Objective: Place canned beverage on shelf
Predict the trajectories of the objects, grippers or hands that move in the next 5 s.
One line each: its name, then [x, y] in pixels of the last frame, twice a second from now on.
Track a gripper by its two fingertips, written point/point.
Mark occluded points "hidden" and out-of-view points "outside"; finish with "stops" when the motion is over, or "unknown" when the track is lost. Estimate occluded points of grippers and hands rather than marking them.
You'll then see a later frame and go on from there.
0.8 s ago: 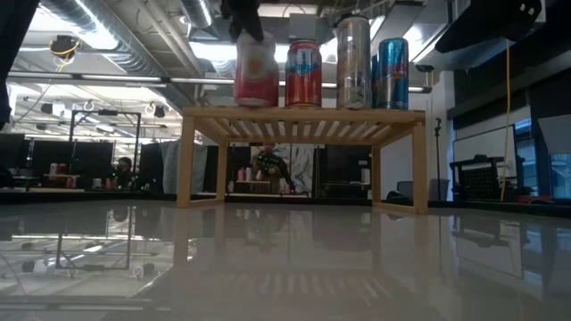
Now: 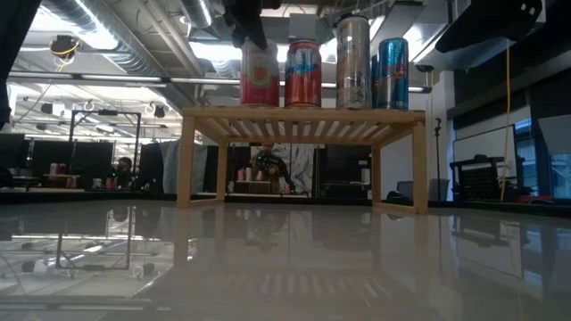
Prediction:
robot's left gripper: [265, 64]/[266, 50] [264, 65]/[266, 49] [262, 64]/[264, 49] [266, 14]/outside outside outside outside outside [173, 45]/[134, 5] [158, 43]/[111, 0] [160, 65]/[125, 32]
robot's right gripper: outside/[445, 34] outside/[445, 34] outside/[445, 34] outside/[443, 30] outside/[421, 17] outside outside outside [497, 17]/[497, 17] [511, 20]/[511, 20] [536, 25]/[535, 26]

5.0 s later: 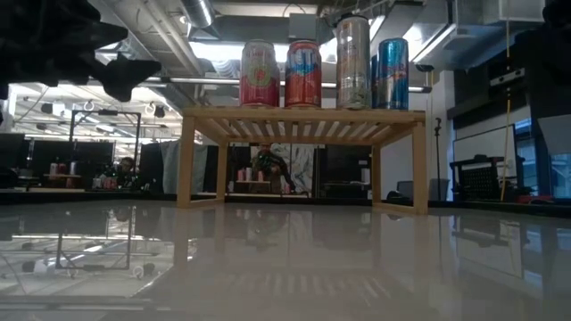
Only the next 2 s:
robot's left gripper: [160, 65]/[125, 32] [149, 72]/[115, 42] [148, 79]/[113, 48] stops
robot's right gripper: [536, 25]/[535, 26] [531, 32]/[531, 32] [494, 54]/[494, 55] stops

